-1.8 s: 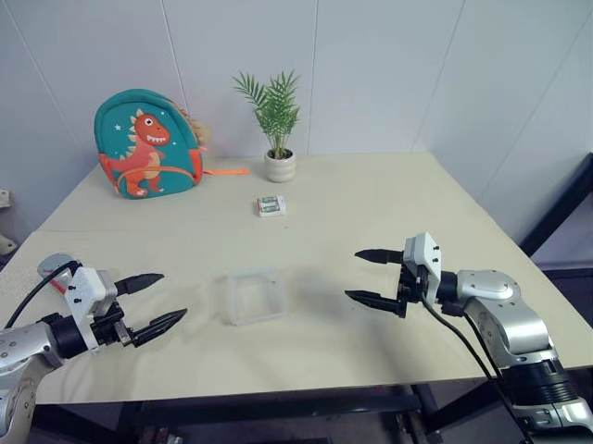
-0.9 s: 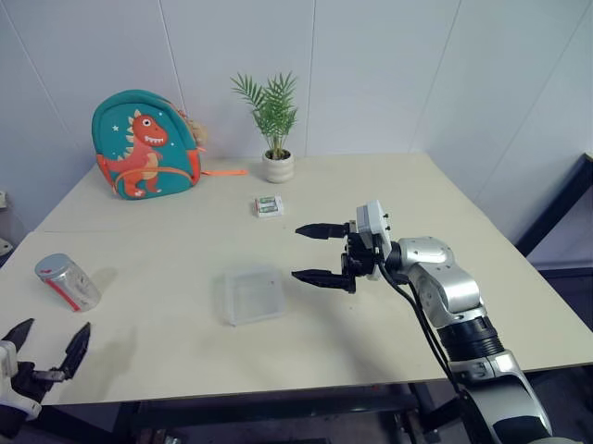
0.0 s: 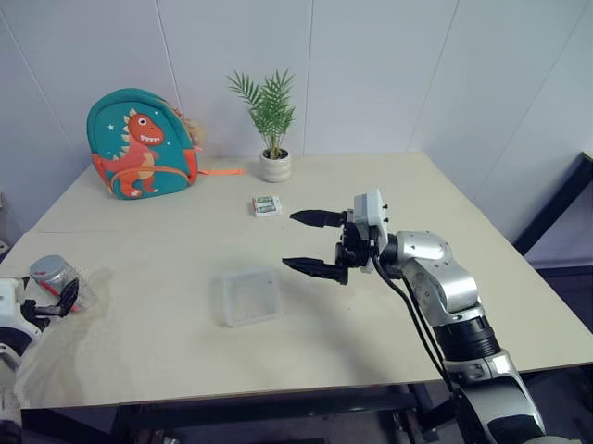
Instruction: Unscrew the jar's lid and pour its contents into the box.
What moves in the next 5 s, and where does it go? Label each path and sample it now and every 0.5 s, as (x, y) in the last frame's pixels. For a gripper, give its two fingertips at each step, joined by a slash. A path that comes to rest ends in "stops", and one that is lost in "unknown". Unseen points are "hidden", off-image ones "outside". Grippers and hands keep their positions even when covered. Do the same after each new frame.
silver can-shaped jar: (64, 284) (64, 284) (118, 273) (186, 258) (249, 263) (264, 268) (264, 268) (266, 271) (269, 277) (270, 284) (269, 286)
gray round lid: (47, 267) (52, 268) (108, 255) (177, 239) (244, 242) (261, 246) (262, 246) (263, 249) (266, 255) (267, 261) (266, 264)
left gripper: (28, 277)/(77, 277) (40, 275)/(83, 274) (107, 262)/(140, 267) (188, 246)/(209, 258) (256, 251)/(269, 267) (272, 255)/(282, 273) (273, 256)/(283, 273) (275, 258)/(285, 277) (278, 263)/(289, 284) (280, 269)/(291, 292) (279, 272)/(290, 295)
right gripper: (289, 216)/(282, 260) (291, 213)/(282, 258) (293, 215)/(282, 259) (296, 219)/(283, 260) (284, 224)/(263, 258) (276, 226)/(251, 255) (273, 231)/(247, 258) (270, 237)/(250, 266) (267, 243)/(258, 272) (266, 249)/(262, 283) (265, 248)/(260, 289)

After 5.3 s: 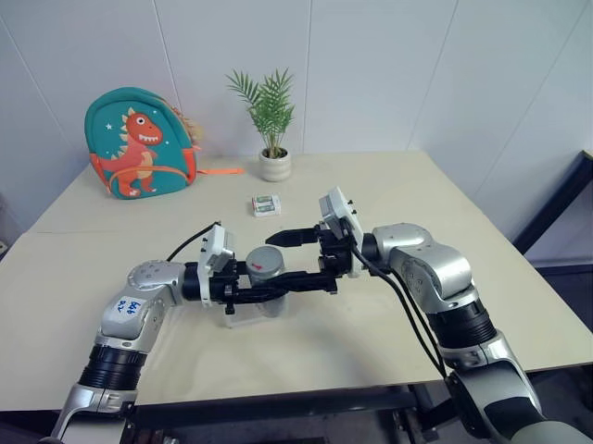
silver can-shaped jar: (268, 283) (268, 281) (268, 278) (269, 278) (269, 279) (270, 278) (270, 274) stops
gray round lid: (265, 261) (265, 258) (265, 255) (266, 255) (267, 256) (268, 255) (267, 251) stops
left gripper: (279, 269)/(289, 291) (279, 267)/(289, 288) (279, 264)/(289, 285) (280, 264)/(291, 285) (281, 265)/(292, 286) (281, 264)/(292, 285) (280, 260)/(291, 280) stops
right gripper: (264, 241)/(258, 282) (267, 235)/(261, 275) (277, 230)/(269, 268) (300, 221)/(289, 253) (273, 221)/(260, 255) (260, 227)/(247, 262) (260, 237)/(248, 272) (270, 231)/(257, 264) (296, 221)/(284, 250) (284, 218)/(274, 250) (281, 223)/(270, 255)

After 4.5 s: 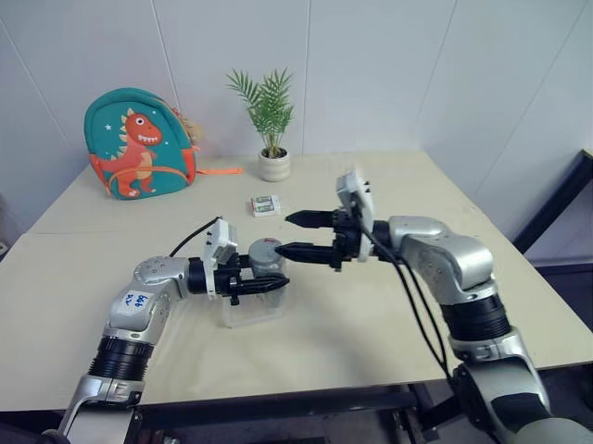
gray round lid: (266, 251) (266, 250) (267, 250) (266, 250) (265, 249) (266, 251) (266, 251) (266, 251) (266, 250) (272, 243) (314, 230)
right gripper: (284, 218)/(274, 250) (281, 223)/(270, 255) (277, 228)/(265, 260) (277, 230)/(266, 262) (288, 228)/(277, 257) (294, 228)/(284, 255) (287, 230)/(280, 261) (263, 236)/(253, 267) (262, 239)/(252, 266) (267, 234)/(258, 255) (302, 226)/(299, 238)

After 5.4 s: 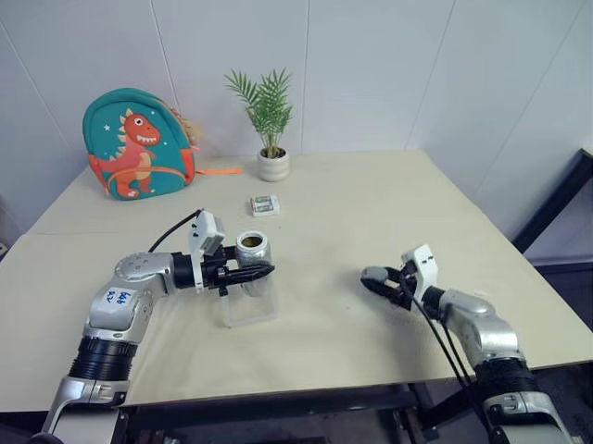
silver can-shaped jar: (255, 264) (242, 249) (227, 237) (204, 233) (199, 229) (217, 230) (185, 230) (154, 230) (119, 241) (110, 262) (108, 263)
left gripper: (264, 251)/(275, 267) (251, 237)/(263, 252) (235, 226)/(249, 239) (204, 223)/(223, 240) (201, 222)/(214, 237) (224, 237)/(238, 221) (183, 231)/(206, 223) (142, 226)/(173, 224) (102, 232)/(138, 232) (85, 256)/(127, 255) (73, 270)/(123, 276)
right gripper: (367, 270)/(359, 278) (366, 260)/(357, 282) (367, 244)/(356, 283) (355, 261)/(347, 304) (339, 269)/(332, 313) (322, 260)/(312, 301) (318, 256)/(308, 296) (315, 251)/(305, 291) (313, 249)/(303, 289) (314, 249)/(304, 290) (314, 253)/(306, 294)

